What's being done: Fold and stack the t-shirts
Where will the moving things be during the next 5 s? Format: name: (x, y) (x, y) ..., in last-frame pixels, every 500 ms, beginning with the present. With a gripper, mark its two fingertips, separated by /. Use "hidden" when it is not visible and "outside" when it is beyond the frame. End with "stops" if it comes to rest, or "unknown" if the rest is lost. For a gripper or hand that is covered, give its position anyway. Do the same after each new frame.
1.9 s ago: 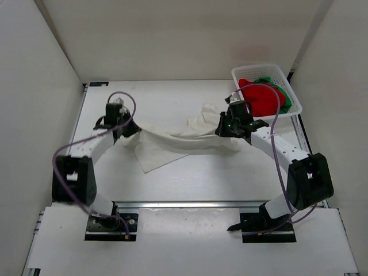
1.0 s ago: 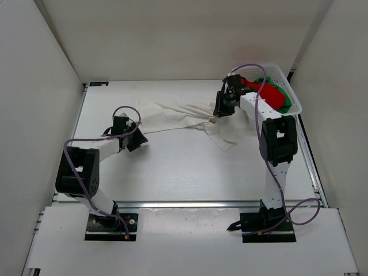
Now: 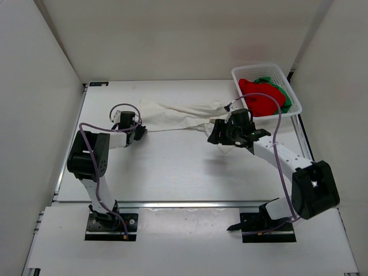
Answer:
white t-shirt: (191, 120) (187, 120) (185, 121) (185, 121) (184, 120) (182, 125) (181, 127) (182, 127) (183, 128) stops
robot's left gripper: (145, 130)/(145, 130) (140, 127)/(140, 127) (135, 125)/(135, 125) (137, 115)/(137, 115) (139, 115)/(139, 115) (127, 114)/(127, 114) (127, 120)/(127, 120) (139, 121)/(139, 121) (139, 122)/(139, 122) (135, 120)/(135, 120) (132, 114)/(132, 114)
robot's right gripper: (209, 140)/(217, 140) (230, 142)/(240, 145) (223, 143)/(232, 144) (232, 145)/(241, 147) (229, 136)/(231, 136) (204, 167)/(209, 163) (217, 161)/(220, 161) (194, 161)/(200, 158) (217, 154)/(219, 154) (230, 163)/(234, 165) (223, 160)/(228, 160)

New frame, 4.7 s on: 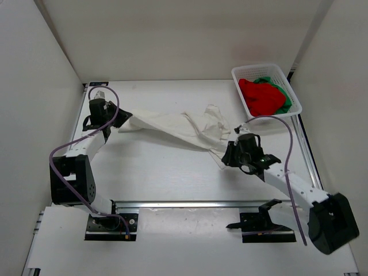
white t-shirt: (185, 128) (185, 128) (185, 128) (186, 129) (185, 125) (182, 129) (181, 145) (181, 148) (181, 148) (181, 148) (179, 143)
robot's left gripper: (131, 114)/(131, 114) (132, 115)/(132, 115) (133, 115)/(133, 115) (133, 115)/(133, 115) (135, 103)/(135, 103) (121, 102)/(121, 102) (124, 120)/(124, 120) (130, 122)/(130, 122) (132, 122)/(132, 122) (123, 125)/(123, 125) (123, 128)/(123, 128)
robot's right gripper: (223, 160)/(227, 160) (222, 163)/(228, 163) (221, 162)/(226, 161) (223, 158)/(225, 158) (234, 123)/(236, 123) (192, 142)/(193, 141) (204, 186)/(209, 184) (196, 162)/(201, 160) (188, 159)/(194, 157) (186, 157)/(192, 155) (187, 157)/(191, 155)

